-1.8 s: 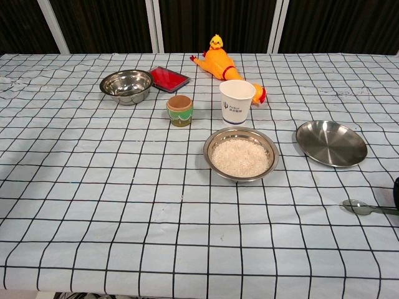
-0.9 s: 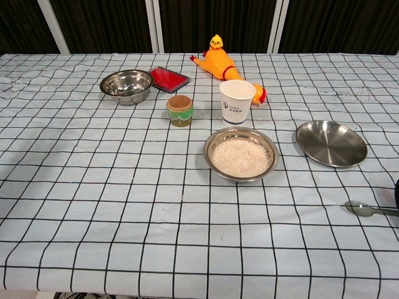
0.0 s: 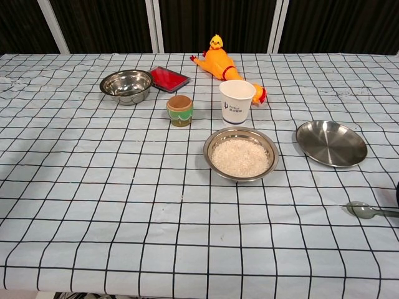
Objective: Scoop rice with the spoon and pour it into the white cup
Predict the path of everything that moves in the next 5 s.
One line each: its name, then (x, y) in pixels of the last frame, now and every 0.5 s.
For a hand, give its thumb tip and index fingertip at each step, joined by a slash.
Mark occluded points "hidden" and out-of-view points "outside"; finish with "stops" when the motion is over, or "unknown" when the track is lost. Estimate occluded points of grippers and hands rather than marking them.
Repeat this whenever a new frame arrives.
translucent grey plastic spoon: (383, 213) (378, 185) (359, 159) (315, 132) (284, 120) (272, 125) (269, 137) (267, 145) (271, 152) (276, 157) (274, 155)
five-fingered robot hand: outside (398, 181)/(395, 172) (381, 163)/(377, 154) (340, 133)/(335, 124) (309, 118)/(304, 109) (295, 121)/(289, 112) (286, 132)/(281, 124) (280, 143)/(276, 134) (288, 150)/(283, 142) (298, 160)/(291, 150) (297, 156)/(292, 147)

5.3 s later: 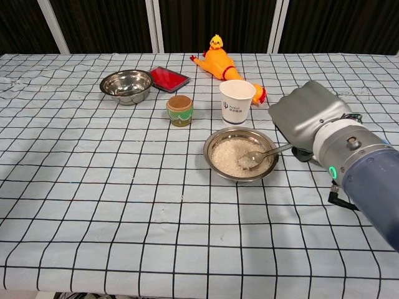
translucent grey plastic spoon: (272, 152) (272, 153) (271, 148) (273, 124) (273, 94) (271, 79) (271, 73) (268, 73) (261, 75) (251, 72) (248, 69)
five-fingered robot hand: (296, 153)/(291, 143) (296, 153)/(292, 144) (297, 149)/(292, 140) (296, 127)/(292, 117) (295, 98)/(292, 89) (292, 82)/(289, 73) (291, 75)/(288, 66) (287, 72)/(283, 64) (279, 70)/(275, 63) (264, 66)/(260, 60) (260, 62)/(255, 56)

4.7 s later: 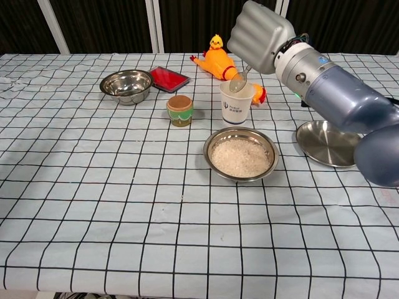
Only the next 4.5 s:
translucent grey plastic spoon: (247, 70) (249, 67) (250, 66) (279, 67) (335, 79) (377, 119) (367, 134) (362, 143) stops
five-fingered robot hand: (258, 64)/(254, 58) (261, 61)/(256, 55) (262, 60)/(258, 54) (298, 62)/(293, 55) (350, 66)/(344, 57) outside (392, 133)/(390, 124) (385, 143)/(373, 120) (387, 142)/(359, 95) outside

